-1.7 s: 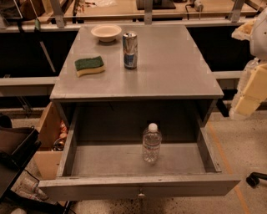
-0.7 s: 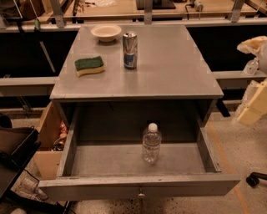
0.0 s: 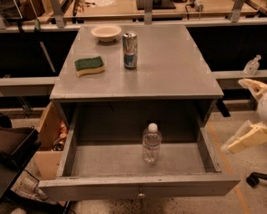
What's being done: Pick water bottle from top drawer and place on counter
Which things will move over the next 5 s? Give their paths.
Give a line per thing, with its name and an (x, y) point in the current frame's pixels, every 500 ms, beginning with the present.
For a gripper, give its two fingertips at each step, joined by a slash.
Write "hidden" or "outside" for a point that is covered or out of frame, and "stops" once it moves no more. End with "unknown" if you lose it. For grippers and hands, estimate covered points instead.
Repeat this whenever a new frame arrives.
white gripper with yellow fingers: (223, 150)/(240, 82) (210, 145)/(233, 81) (204, 143)/(230, 79) (197, 144)/(222, 81) (181, 149)/(200, 90) (165, 153)/(179, 99) (157, 161)/(169, 109) (155, 167)/(166, 116) (154, 165)/(164, 115) (150, 157)/(160, 114) (147, 149)/(156, 114)

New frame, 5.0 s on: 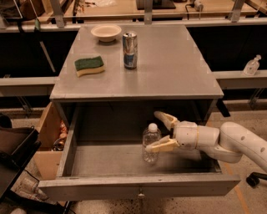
clear plastic water bottle: (151, 144) (150, 139) (150, 138) (149, 138) (153, 130) (163, 116) (183, 88) (200, 55) (199, 45) (191, 44) (183, 44)
white gripper with yellow fingers: (147, 149)/(156, 114) (145, 140)/(152, 119) (144, 137)/(150, 121) (143, 137)/(149, 121) (147, 130)/(154, 114) (158, 116)/(166, 101) (176, 87)/(187, 73) (192, 53)/(205, 40) (191, 42)/(202, 29) (183, 43)/(193, 29) (175, 43)/(183, 29)

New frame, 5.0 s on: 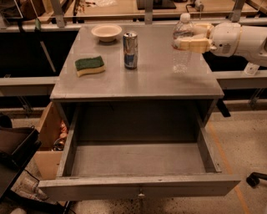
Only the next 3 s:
clear plastic water bottle: (183, 44) (181, 46) (180, 49) (179, 51) stops
white gripper with yellow fingers: (175, 43)/(183, 29) (174, 45)/(181, 33) (173, 48)/(180, 36) (173, 49)/(179, 38) (173, 49)/(179, 38) (173, 53)/(180, 37) (175, 62)/(180, 33)

